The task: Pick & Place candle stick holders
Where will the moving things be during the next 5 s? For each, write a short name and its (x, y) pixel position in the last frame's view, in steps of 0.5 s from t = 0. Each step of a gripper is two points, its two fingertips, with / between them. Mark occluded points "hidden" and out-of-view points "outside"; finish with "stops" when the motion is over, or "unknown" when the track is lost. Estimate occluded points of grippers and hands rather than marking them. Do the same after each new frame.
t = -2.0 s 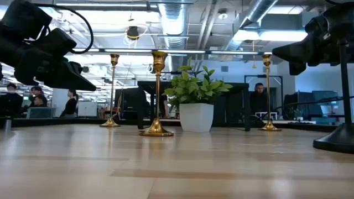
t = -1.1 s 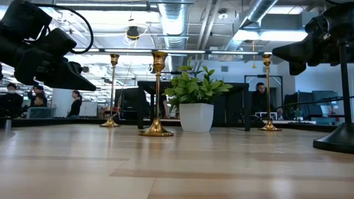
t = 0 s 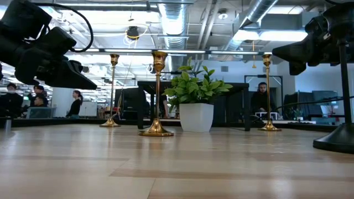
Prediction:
robot's left gripper: (95, 88)/(94, 88) (97, 84)/(96, 84) (98, 81)/(98, 81) (100, 77)/(100, 77) (101, 75)/(101, 74) (103, 67)/(103, 67) (100, 73)/(100, 73) (97, 72)/(98, 73) (96, 75)/(102, 76) (103, 80)/(109, 80) (106, 83)/(113, 83)

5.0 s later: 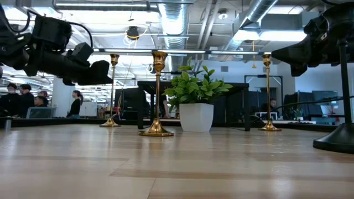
slender gold candlestick holder: (112, 91) (112, 91) (112, 91) (113, 90) (114, 85) (124, 55) (154, 42) (167, 50) (176, 54) stops
robot's left gripper: (106, 83)/(113, 83) (115, 82)/(121, 81) (115, 85)/(121, 86) (120, 85)/(121, 85) (121, 80)/(121, 80) (132, 48)/(132, 48) (162, 38)/(162, 38) (177, 47)/(177, 47) (181, 52)/(181, 52) (181, 52)/(181, 52) (177, 54)/(177, 54)

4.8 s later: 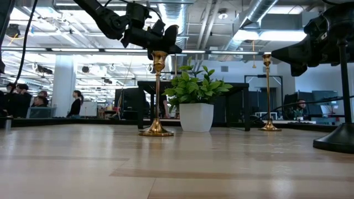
robot's left gripper: (181, 52)/(181, 52) (174, 58)/(175, 58) (173, 60)/(176, 59) (171, 60)/(178, 58) (167, 46)/(173, 44) (146, 32)/(149, 30) (138, 37)/(138, 37) (133, 46)/(133, 46) (130, 50)/(130, 50) stops
robot's right gripper: (271, 55)/(271, 55) (271, 55)/(271, 55) (271, 55)/(271, 55) (271, 55)/(271, 55) (271, 55)/(271, 55) (271, 55)/(271, 55) (271, 63)/(271, 63) (277, 64)/(277, 64) (281, 74)/(281, 74) (277, 77)/(281, 80) (270, 76)/(277, 79)

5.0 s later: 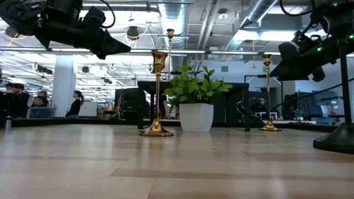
slender gold candlestick holder: (268, 93) (268, 93) (268, 86) (268, 78) (256, 45) (226, 42) (212, 51) (211, 54) stops
robot's right gripper: (270, 76)/(277, 79) (264, 81)/(271, 83) (263, 80)/(264, 81) (261, 71)/(261, 71) (255, 31)/(255, 31) (220, 31)/(220, 31) (207, 45)/(207, 45) (208, 47)/(208, 47) (208, 50)/(208, 50) (207, 48)/(208, 49) (206, 45)/(209, 48)

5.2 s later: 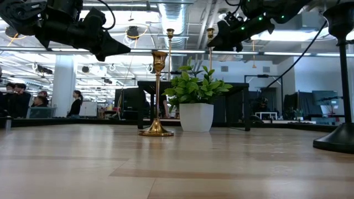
robot's left gripper: (130, 51)/(130, 51) (130, 52)/(130, 52) (130, 52)/(130, 52) (130, 52)/(130, 52) (130, 54)/(130, 54) (130, 54)/(130, 54) (130, 54)/(130, 54) (130, 54)/(130, 54) (130, 51)/(130, 50) (130, 44)/(130, 44) (129, 41)/(129, 41)
robot's right gripper: (208, 45)/(213, 49) (225, 51)/(229, 55) (219, 80)/(219, 81) (209, 77)/(209, 77) (207, 82)/(207, 82) (206, 79)/(206, 79) (206, 79)/(206, 79) (216, 54)/(216, 54) (244, 42)/(244, 42) (253, 59)/(253, 59) (255, 53)/(255, 53)

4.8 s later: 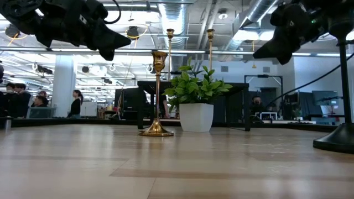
robot's left gripper: (129, 41)/(129, 41) (129, 41)/(129, 41) (127, 34)/(127, 33) (121, 18)/(121, 18) (125, 33)/(125, 33) (126, 46)/(126, 45) (134, 64)/(134, 64) (140, 77)/(140, 77) (142, 76)/(142, 76) (144, 86)/(141, 83) (149, 98)/(145, 94)
robot's right gripper: (254, 56)/(254, 56) (261, 47)/(261, 47) (268, 32)/(268, 32) (251, 8)/(251, 8) (245, 12)/(245, 12) (235, 34)/(235, 34) (232, 33)/(232, 33) (231, 31)/(231, 31) (230, 31)/(230, 31) (231, 35)/(231, 35) (230, 34)/(230, 34)

